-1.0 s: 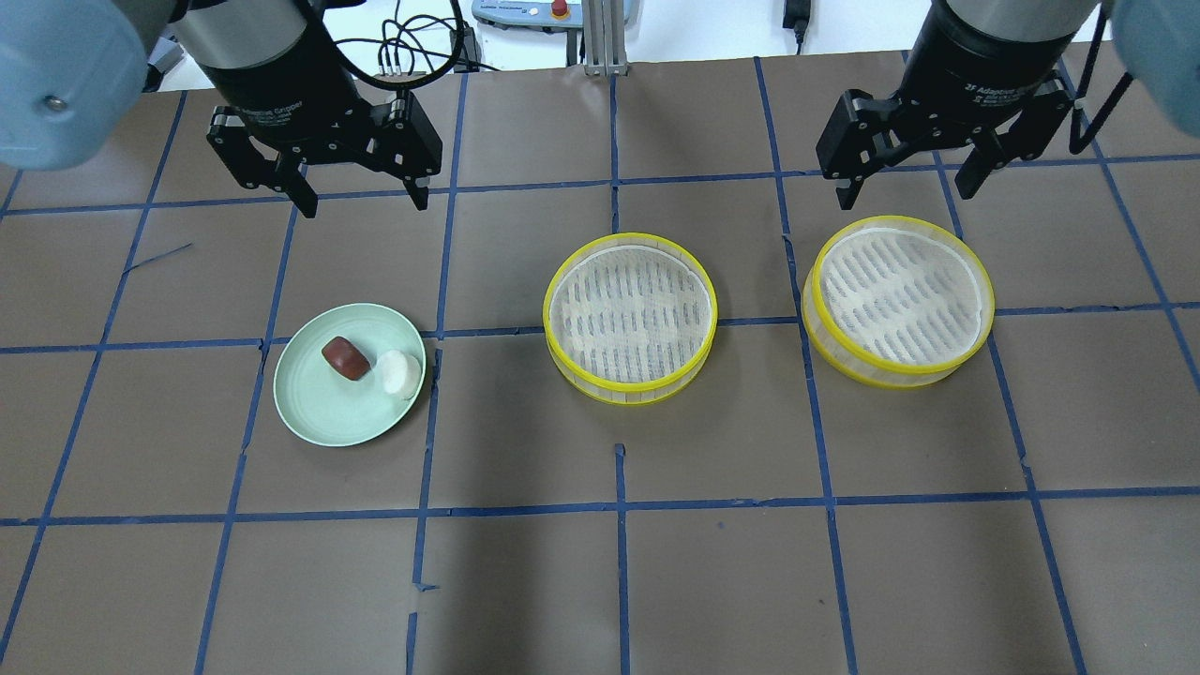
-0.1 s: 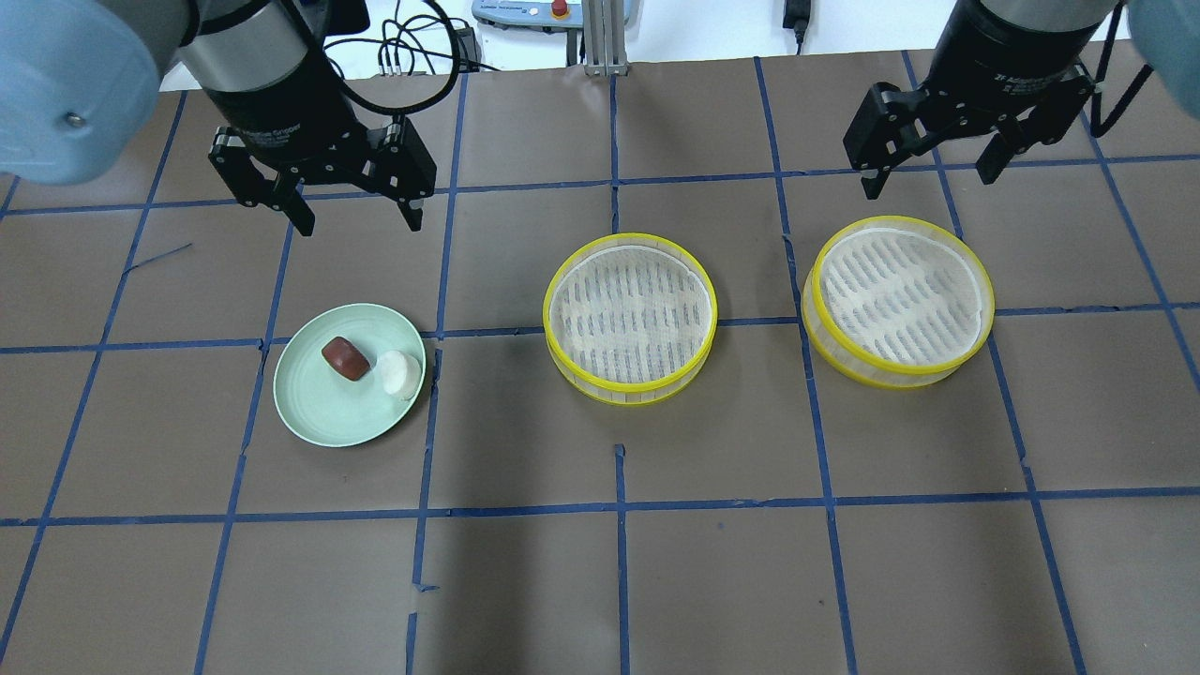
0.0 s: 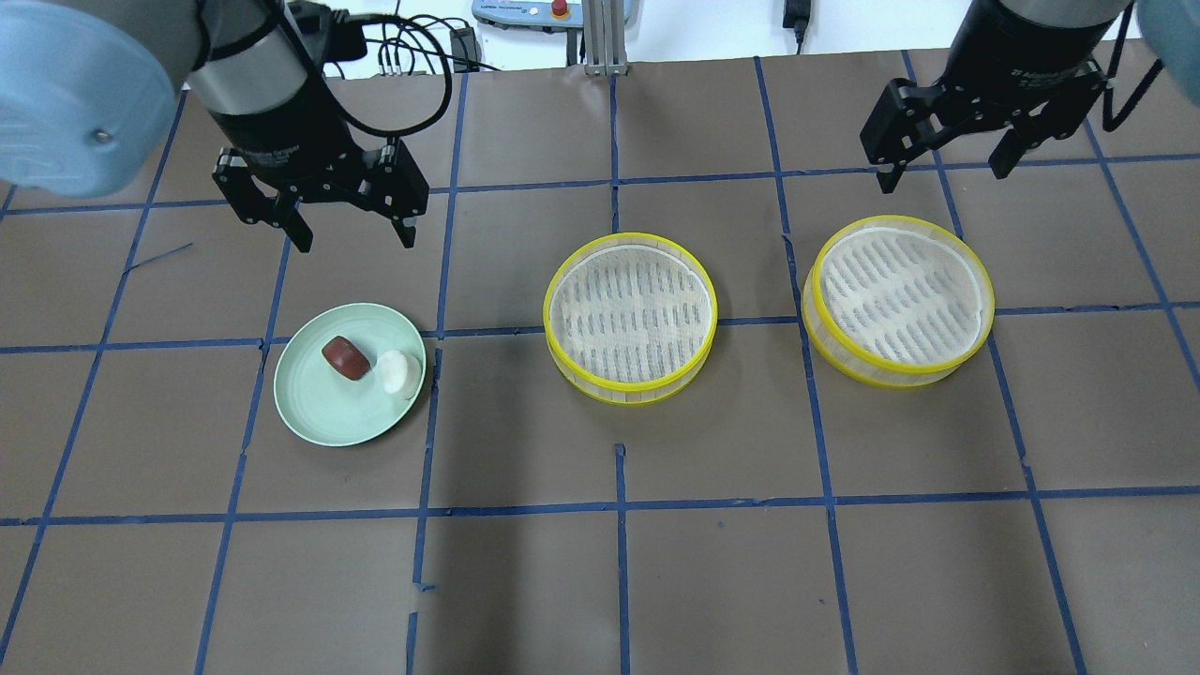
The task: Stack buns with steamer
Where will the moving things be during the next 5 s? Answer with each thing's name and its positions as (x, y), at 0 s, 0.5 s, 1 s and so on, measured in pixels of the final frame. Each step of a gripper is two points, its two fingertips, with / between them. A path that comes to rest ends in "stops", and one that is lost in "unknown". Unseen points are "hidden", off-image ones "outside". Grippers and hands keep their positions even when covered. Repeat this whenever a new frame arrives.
white bun: (396, 371) (396, 371) (396, 371) (397, 363) (390, 336) (485, 296) (594, 282) (656, 274) (656, 274) hidden hidden
yellow-rimmed steamer tray: (898, 300) (898, 300) (898, 300) (898, 300) (898, 300) (902, 290) (910, 268) (862, 244) (739, 219) (668, 243) (623, 276)
robot's left gripper: (315, 254)/(407, 249) (352, 335)/(422, 332) (373, 356)/(432, 354) (396, 356)/(411, 356) (391, 317)/(397, 317) (498, 271)/(503, 268) (581, 285)/(615, 264) (490, 290)/(557, 267) (340, 312)/(410, 303) (293, 340)/(354, 338) (313, 347)/(351, 346)
robot's right gripper: (888, 185)/(989, 173) (977, 182)/(1062, 175) (998, 237)/(1073, 229) (982, 268)/(1052, 262) (962, 289)/(1024, 285) (972, 307)/(991, 306) (994, 267)/(1001, 267) (946, 234)/(953, 234) (828, 233)/(835, 234) (724, 273)/(731, 275) (706, 295)/(713, 296)

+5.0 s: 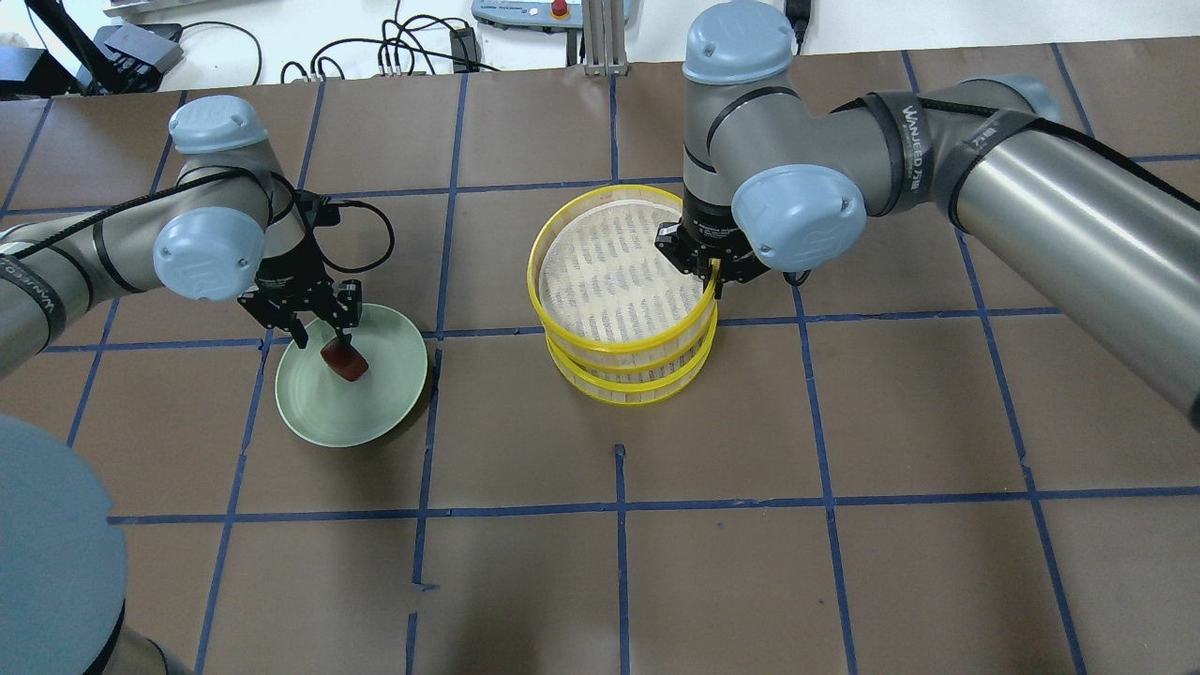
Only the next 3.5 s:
brown bun: (345, 358) (355, 358) (356, 330) (482, 306) (607, 281) (591, 252) stops
robot's left gripper: (313, 347)/(351, 346) (355, 350)/(370, 348) (352, 319)/(357, 318) (474, 253)/(478, 250) (584, 247)/(595, 238) (533, 248)/(590, 204) (427, 207)/(512, 180) (339, 200)/(438, 201)
robot's right gripper: (706, 295)/(713, 296) (710, 297)/(717, 298) (712, 306)/(719, 307) (703, 306)/(729, 310) (769, 238)/(823, 246) (868, 196)/(941, 200) (851, 210)/(943, 208) (832, 211)/(938, 204)

